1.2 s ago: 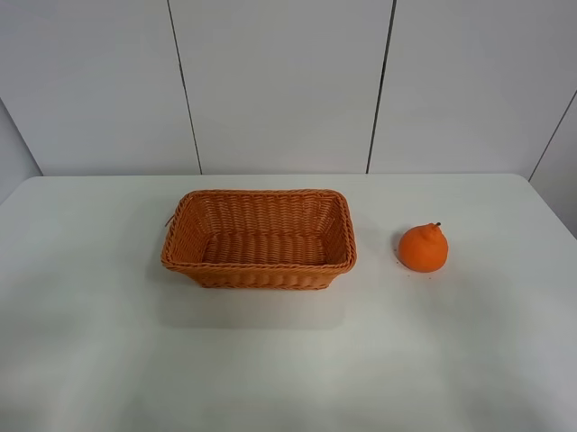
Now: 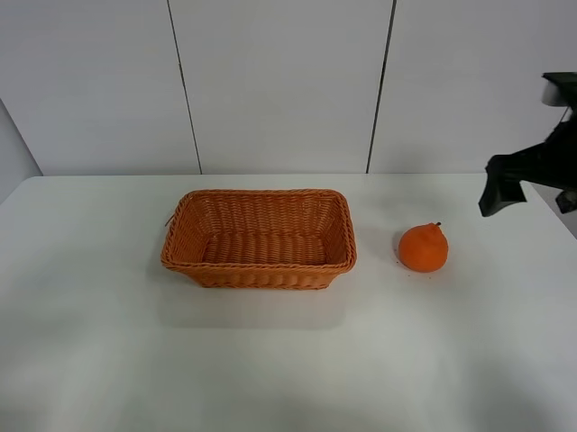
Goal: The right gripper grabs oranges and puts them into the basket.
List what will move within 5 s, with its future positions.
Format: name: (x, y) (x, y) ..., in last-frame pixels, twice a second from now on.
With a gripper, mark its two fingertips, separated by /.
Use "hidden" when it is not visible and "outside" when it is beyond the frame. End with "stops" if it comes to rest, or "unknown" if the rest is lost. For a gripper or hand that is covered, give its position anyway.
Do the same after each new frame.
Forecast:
orange with stem: (423, 247) (423, 247) (423, 247) (424, 245) (428, 234) (419, 220) (358, 195) (297, 169) (280, 199) (266, 231) (264, 238)
black robot gripper: (484, 215)/(563, 212) (429, 209)/(488, 205) (403, 226)/(457, 221) (402, 239)/(452, 233) (411, 231)/(450, 222) (406, 219)/(437, 208) (345, 195)/(375, 182) (285, 171)/(314, 157) (270, 170)/(308, 152) (257, 170)/(306, 148) (308, 148)/(360, 132)

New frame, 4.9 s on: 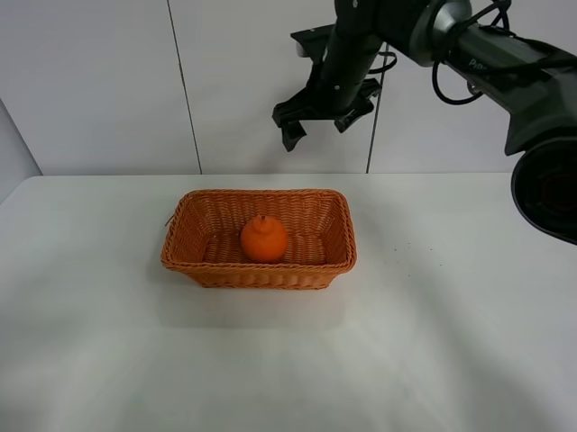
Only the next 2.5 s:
black robot gripper: (289, 150)/(341, 131) (376, 145)/(428, 136) (423, 146)/(476, 143) (462, 200)/(529, 196) outside outside

